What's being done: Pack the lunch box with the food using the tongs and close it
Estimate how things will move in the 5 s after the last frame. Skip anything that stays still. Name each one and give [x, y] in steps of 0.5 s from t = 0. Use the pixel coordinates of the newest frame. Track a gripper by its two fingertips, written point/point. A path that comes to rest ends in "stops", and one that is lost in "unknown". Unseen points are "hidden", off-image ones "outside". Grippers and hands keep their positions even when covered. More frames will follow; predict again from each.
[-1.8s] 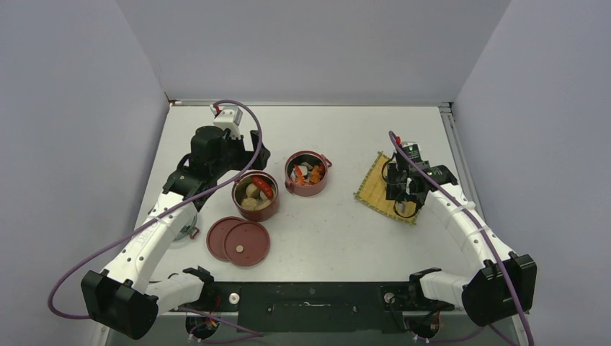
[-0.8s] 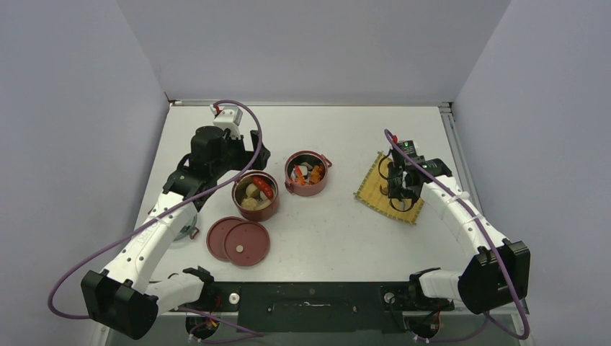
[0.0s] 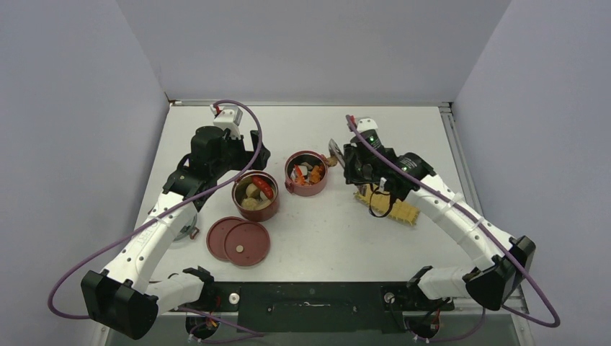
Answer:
small brown food piece: [331, 161] hidden [305, 180] stops
robot's right gripper: [346, 173]/[350, 173] [316, 183]/[321, 181] [315, 184]/[319, 182] [313, 183]/[321, 181] [327, 176]/[336, 174] [344, 190]/[352, 190] [338, 202]/[345, 203] [340, 214]/[348, 214] [342, 212]/[354, 212] [341, 211]/[359, 210] [335, 194]/[359, 194]

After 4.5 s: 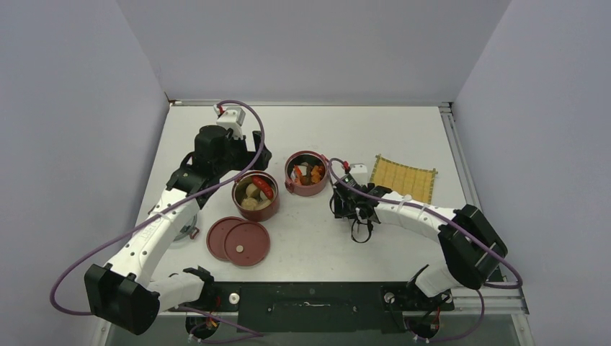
round dark red lid: [246, 244] [246, 244] [246, 244] [246, 244] [246, 244] [248, 244] [263, 244] [297, 228] [308, 199] [288, 184] [267, 181]
robot's left gripper: [244, 151]/[271, 153] [240, 152]/[267, 153] [210, 180]/[235, 175] [210, 180]/[236, 175] [212, 180]/[237, 175] [213, 180]/[238, 175] [214, 180]/[239, 175] stops
robot's right gripper: [341, 210]/[359, 209] [334, 194]/[358, 193] [283, 221]/[298, 215] [269, 246]/[279, 242] [265, 247]/[271, 246] [263, 246]/[266, 246] [275, 243]/[276, 243] [308, 241]/[310, 241] [338, 205]/[340, 206] [307, 183]/[309, 183] [285, 176]/[287, 176]

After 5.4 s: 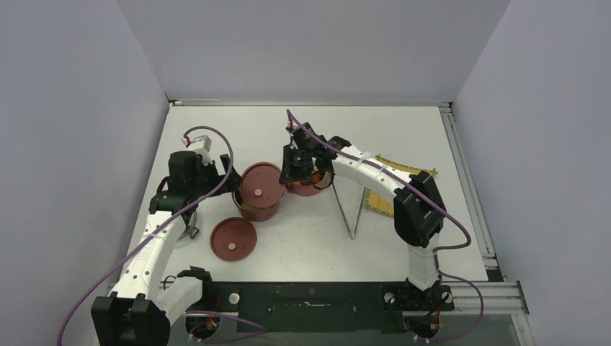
robot's left gripper: [218, 183]/[241, 179] [218, 183]/[241, 179] [218, 183]/[241, 179] [218, 183]/[242, 179] [219, 184]/[242, 180] [219, 185]/[243, 180] [220, 185]/[243, 180] [220, 185]/[244, 181] [225, 190]/[245, 186] [229, 196]/[245, 192] [235, 195]/[242, 194]
robot's right gripper: [279, 181]/[281, 181] [271, 186]/[273, 186] stops

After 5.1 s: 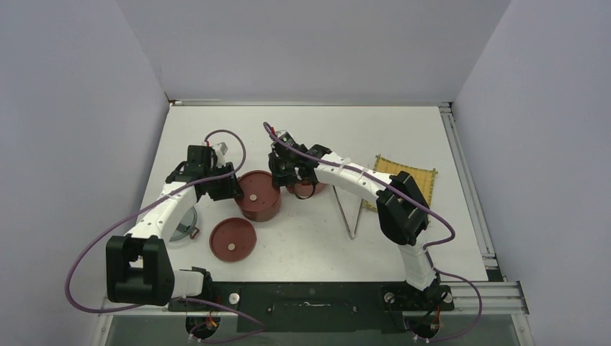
robot's left gripper: [237, 195]/[243, 194] [246, 198]/[252, 197] [246, 200]/[254, 199] [231, 188]/[250, 188] [227, 172]/[250, 170] [221, 173]/[245, 171] [222, 174]/[245, 171] [222, 174]/[245, 171] [222, 174]/[245, 171] [225, 177]/[247, 174] [229, 184]/[249, 180]
robot's right gripper: [272, 183]/[276, 182] [272, 173]/[276, 171] [266, 169]/[271, 168] [259, 172]/[268, 169] [289, 146]/[301, 142] [315, 154]/[321, 152] [320, 156]/[324, 154] [321, 162]/[325, 161] [322, 163]/[323, 163] [322, 162]/[324, 162] [328, 163]/[329, 163]

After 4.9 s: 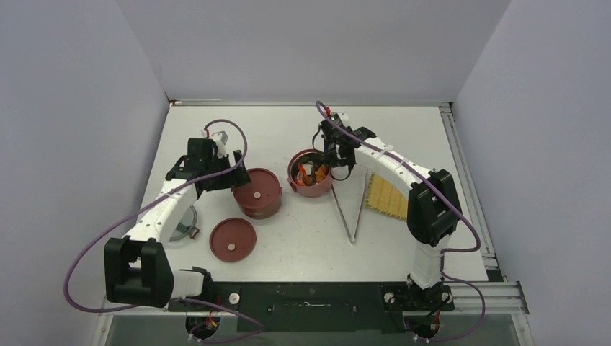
small brown food piece: [309, 180] [310, 182] [309, 181] [313, 179] [319, 170] [293, 183] [269, 189] [258, 190] [255, 193] stops
red lunch box tier with latches and mixed food: [310, 173] [312, 175] [311, 174] [315, 173] [321, 164] [296, 175] [271, 180] [260, 182] [258, 186] stops
robot's left gripper: [229, 183]/[249, 180] [233, 187]/[243, 185] [235, 186]/[237, 186] [235, 186]/[238, 186] [237, 187]/[240, 187] [232, 181]/[245, 180] [218, 172]/[234, 169] [212, 170]/[229, 167] stops
robot's right gripper: [327, 162]/[329, 162] [330, 164]/[331, 164] [329, 163]/[330, 163] [331, 164]/[332, 164] [345, 152]/[347, 152] [321, 168]/[323, 168] [298, 178]/[299, 178] [283, 182]/[284, 183] [279, 187]/[280, 188] stops

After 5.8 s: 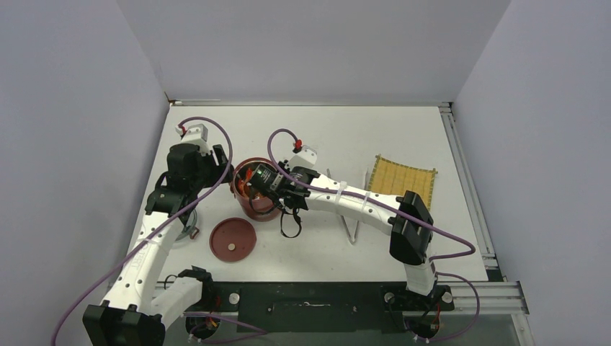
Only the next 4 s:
robot's left gripper: [215, 169]/[232, 167] [216, 170]/[232, 167] [216, 170]/[232, 167] [217, 170]/[234, 167] [219, 171]/[240, 169] [223, 173]/[237, 173] [226, 178]/[234, 178] stops
robot's right gripper: [276, 185]/[277, 186] [277, 185]/[278, 185] [276, 185]/[278, 186] [271, 174]/[277, 177] [307, 161]/[324, 169] [308, 171]/[321, 173] [295, 182]/[305, 181] [290, 191]/[300, 190] [287, 192]/[295, 191]

